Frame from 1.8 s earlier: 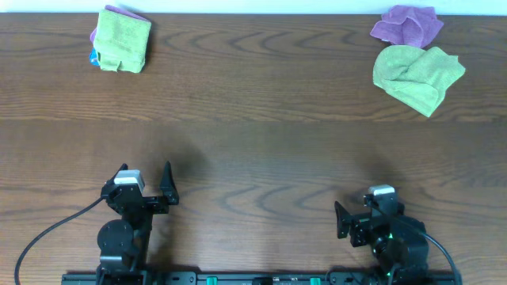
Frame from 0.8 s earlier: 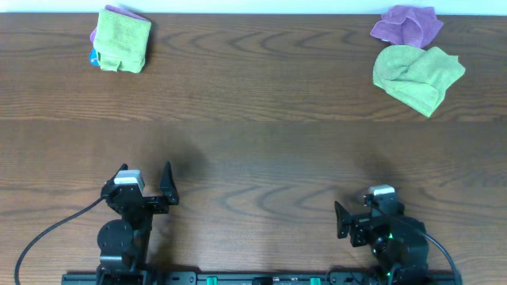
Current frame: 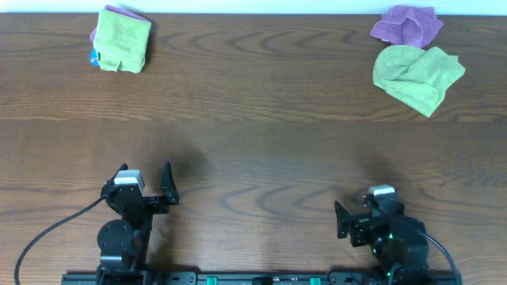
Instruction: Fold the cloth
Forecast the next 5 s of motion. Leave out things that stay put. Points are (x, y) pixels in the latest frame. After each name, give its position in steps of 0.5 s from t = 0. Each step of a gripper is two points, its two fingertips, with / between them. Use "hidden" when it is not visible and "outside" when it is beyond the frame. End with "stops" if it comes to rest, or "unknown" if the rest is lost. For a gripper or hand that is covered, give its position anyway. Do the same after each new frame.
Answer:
green cloth: (417, 78) (417, 78) (417, 78) (417, 78) (417, 78) (417, 78) (416, 77) (415, 77) (405, 69) (299, 79) (286, 123)
robot's right gripper: (337, 204)/(375, 197) (359, 163)/(395, 168) (398, 151)/(429, 174) (411, 110)/(440, 133) (415, 59)/(445, 78) (399, 72)/(423, 89) (401, 75)/(418, 89) (404, 83)/(404, 83) (382, 49)/(382, 49) (301, 35)/(301, 35) (330, 80)/(377, 86)

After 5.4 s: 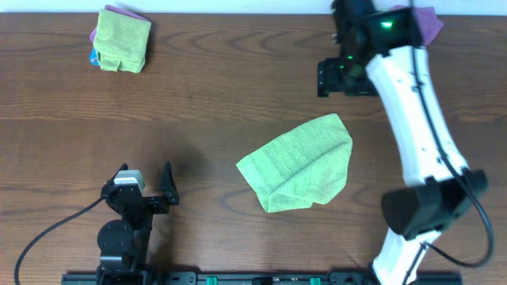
green cloth: (299, 165) (299, 165) (299, 165) (299, 165) (295, 157) (289, 145) (284, 135) stops
robot's right gripper: (323, 93)/(356, 93) (321, 132)/(321, 132) (290, 143)/(290, 143) (288, 147)/(288, 147) (280, 136)/(280, 136) (272, 117)/(272, 117) (279, 101)/(279, 101) (286, 99)/(286, 99) (286, 117)/(286, 117) (312, 116)/(312, 116) (299, 118)/(299, 118)

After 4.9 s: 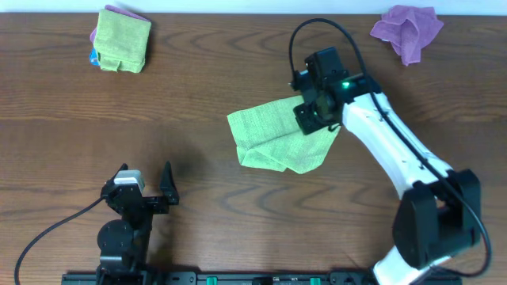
green cloth: (286, 132) (286, 132) (284, 129) (271, 113) (269, 104) (270, 102) stops
robot's right gripper: (304, 119)/(304, 119) (287, 120)/(287, 120) (284, 126)/(284, 126) (272, 110)/(272, 110) (269, 96)/(269, 96) (268, 85)/(285, 78) (287, 76)/(307, 65) (299, 130)/(317, 118) (283, 150)/(297, 137) (286, 146)/(296, 136) (288, 146)/(294, 140)

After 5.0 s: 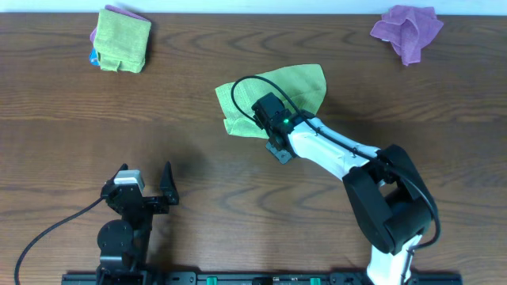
green cloth: (273, 101) (273, 101) (277, 105) (285, 117) (287, 121) stops
robot's left gripper: (128, 166)/(168, 163) (128, 166)/(168, 163) (128, 166)/(168, 163) (128, 166)/(168, 163) (128, 166)/(168, 163) (130, 165)/(170, 164) (142, 165)/(179, 165) (163, 160)/(196, 167) (187, 134)/(220, 144) (224, 92)/(257, 105) (233, 97)/(263, 111)
robot's right gripper: (288, 146)/(294, 140) (304, 145)/(304, 145) (314, 150)/(314, 150) (328, 162)/(329, 162) (306, 165)/(335, 151) (299, 135)/(333, 124) (314, 172)/(350, 157) (312, 206)/(346, 196) (306, 206)/(341, 197) (312, 204)/(346, 192) (313, 206)/(348, 197)

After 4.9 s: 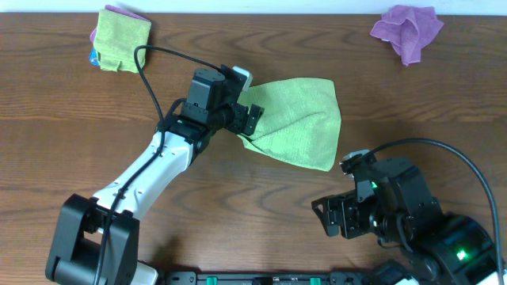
green cloth: (288, 121) (288, 121) (288, 121) (288, 121) (288, 121) (288, 121) (288, 121) (288, 121) (288, 121) (287, 123) (281, 131)
robot's left gripper: (232, 97)/(263, 110) (250, 101)/(251, 101) (242, 102)/(242, 102) (245, 93)/(245, 94) (237, 97)/(237, 97) (236, 99)/(237, 99) (236, 99)/(237, 99) (236, 99)/(237, 99) (236, 99)/(237, 99) (236, 99)/(236, 99) (227, 97)/(227, 97)
robot's right gripper: (314, 206)/(348, 196) (315, 202)/(346, 195) (314, 196)/(346, 191) (313, 194)/(344, 189) (312, 190)/(344, 185) (318, 169)/(318, 169) (285, 146)/(285, 146) (265, 144)/(265, 144) (261, 149)/(261, 149) (262, 161)/(262, 161) (271, 178)/(271, 178)

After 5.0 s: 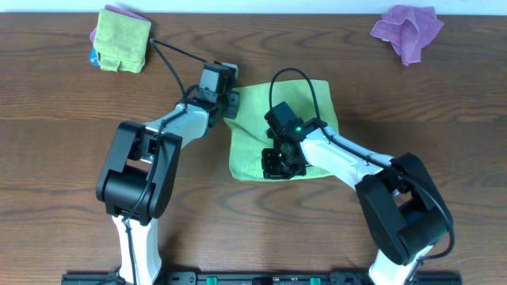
green cloth: (281, 131) (278, 134) (278, 135) (278, 135) (278, 135) (278, 135) (278, 135) (278, 135) (279, 134) (276, 123) (269, 111)
robot's left gripper: (227, 97)/(227, 97) (220, 94)/(221, 94) (208, 84)/(209, 84) (213, 145)/(213, 145) (223, 180)/(223, 180) (221, 193)/(225, 191) (229, 191)/(238, 187) (236, 186)/(245, 182) (244, 181)/(244, 180) (232, 142)/(233, 142) (219, 105)/(219, 105)
robot's right gripper: (271, 178)/(271, 178) (275, 184)/(275, 184) (285, 159)/(285, 159) (349, 154)/(349, 154) (346, 166)/(348, 166) (342, 163)/(353, 169) (345, 163)/(358, 171) (339, 160)/(348, 167) (338, 167)/(338, 167) (334, 132)/(334, 132) (316, 112)/(316, 112)

